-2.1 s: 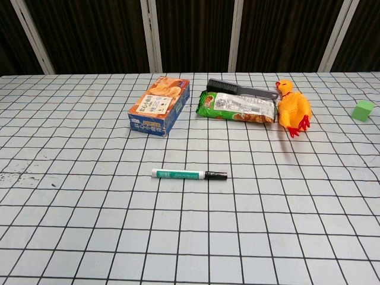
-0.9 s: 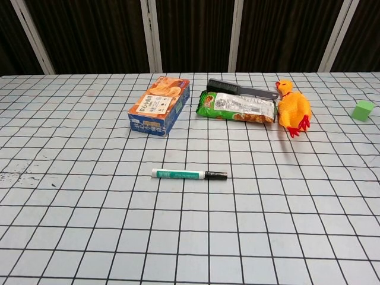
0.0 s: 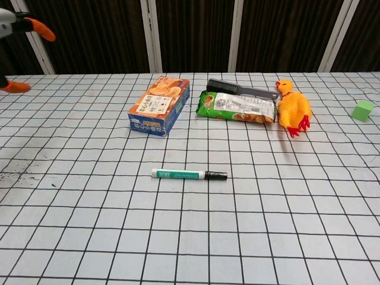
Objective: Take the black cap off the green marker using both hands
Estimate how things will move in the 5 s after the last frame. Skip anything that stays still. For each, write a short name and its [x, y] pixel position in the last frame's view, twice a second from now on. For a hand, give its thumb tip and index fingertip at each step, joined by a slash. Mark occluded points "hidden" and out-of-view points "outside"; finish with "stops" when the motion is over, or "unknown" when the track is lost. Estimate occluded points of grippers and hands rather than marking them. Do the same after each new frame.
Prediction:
left robot hand: [29, 88]/[54, 39] [96, 89]/[113, 50] [154, 105]/[165, 79] [156, 133]/[169, 107] [157, 159]/[171, 136] [166, 173]/[177, 153] [177, 181]/[185, 165] [178, 181]/[184, 168] [177, 182]/[182, 170] [177, 182]/[181, 172] [173, 178]/[177, 169]

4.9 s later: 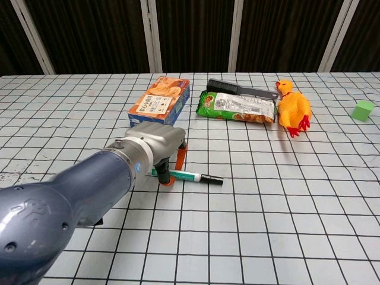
green and white marker: [176, 175] [173, 169] [168, 134] [165, 99] [175, 99] [174, 101] [175, 100] [183, 101] [193, 99] [198, 98] [197, 97]
black marker cap: [211, 180] [210, 172] [208, 136] [208, 99] [218, 100] [217, 103] [217, 103] [225, 103] [236, 101] [242, 101] [241, 100]
left robot hand: [174, 179]/[178, 170] [171, 173]/[176, 164] [167, 139]/[171, 129] [164, 104]/[167, 93] [174, 104]/[178, 93] [174, 106]/[177, 95] [174, 106]/[177, 95] [182, 106]/[185, 95] [192, 104]/[195, 93] [196, 104]/[200, 93] [196, 103]/[199, 91]
right robot hand: outside outside outside outside [290, 122]/[281, 91] [263, 114]/[258, 87] [264, 110]/[260, 85] [250, 109]/[247, 85] [239, 109]/[238, 85] [236, 107]/[236, 85] [238, 109]/[239, 87]

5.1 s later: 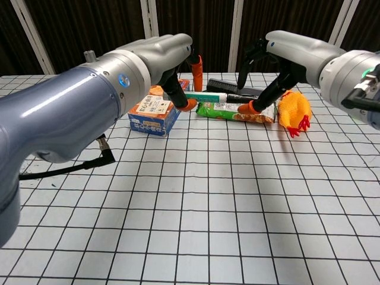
black marker cap: [241, 99] [242, 98] [241, 97] [242, 97] [241, 95] [241, 96] [243, 92] [242, 90] [241, 91] [241, 90] [239, 94]
left robot hand: [195, 102]/[198, 91] [196, 99]/[199, 88] [195, 99]/[198, 88] [197, 97]/[199, 86] [195, 96]/[198, 84] [196, 96]/[199, 85] [198, 95]/[200, 84] [197, 95]/[199, 83] [195, 96]/[197, 84] stops
right robot hand: [239, 109]/[240, 88] [238, 108]/[244, 91] [239, 105]/[246, 90] [239, 104]/[248, 90] [242, 104]/[251, 91] [243, 103]/[253, 91] [244, 99]/[256, 90] [246, 96]/[257, 90] [247, 96]/[256, 90] [248, 93]/[256, 87] [251, 93]/[256, 74]

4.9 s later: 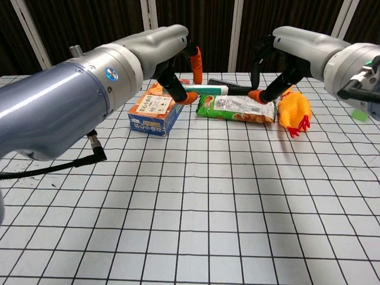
green and white marker: [197, 90] [188, 94] [193, 83] [196, 75] [194, 72] [191, 66] [185, 69] [185, 71] [188, 71] [190, 72] [197, 71]
black marker cap: [242, 91] [230, 105] [235, 92] [239, 83] [238, 80] [235, 74] [229, 79] [228, 81] [230, 81] [233, 82] [240, 83]
left robot hand: [197, 95]/[198, 84] [187, 99]/[189, 88] [191, 88]/[194, 77] [194, 80]/[196, 69] [192, 77]/[195, 66] [189, 71]/[192, 59] [183, 74]/[186, 63] [183, 75]/[186, 65] [186, 75]/[189, 65] [189, 77]/[192, 65] [196, 77]/[198, 65]
right robot hand: [249, 94]/[255, 88] [256, 87]/[258, 36] [254, 95]/[254, 44] [245, 98]/[244, 52] [242, 98]/[238, 73] [250, 97]/[248, 75] [252, 95]/[250, 78] [252, 98]/[251, 86] [250, 97]/[251, 86] stops

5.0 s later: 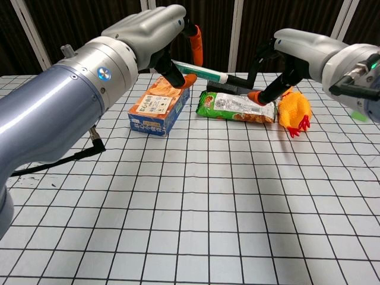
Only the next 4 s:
green and white marker: [197, 71] [200, 72] [204, 71] [208, 71] [209, 72] [206, 71] [189, 77] [144, 116] [136, 155]
black marker cap: [240, 83] [243, 83] [247, 83] [250, 83] [253, 83] [263, 89] [278, 103] [291, 133] [280, 154]
left robot hand: [196, 77]/[198, 65] [198, 77]/[201, 66] [203, 76]/[206, 65] [206, 76]/[209, 64] [206, 76]/[209, 65] [200, 75]/[203, 64] [184, 82]/[186, 70] [140, 121]/[144, 110] [124, 135]/[133, 89]
right robot hand: [248, 95]/[250, 87] [248, 91]/[250, 82] [248, 89]/[250, 80] [249, 90]/[253, 80] [252, 90]/[256, 80] [262, 96]/[267, 86] [277, 109]/[281, 100] [291, 139]/[293, 130] [298, 158]/[296, 110]

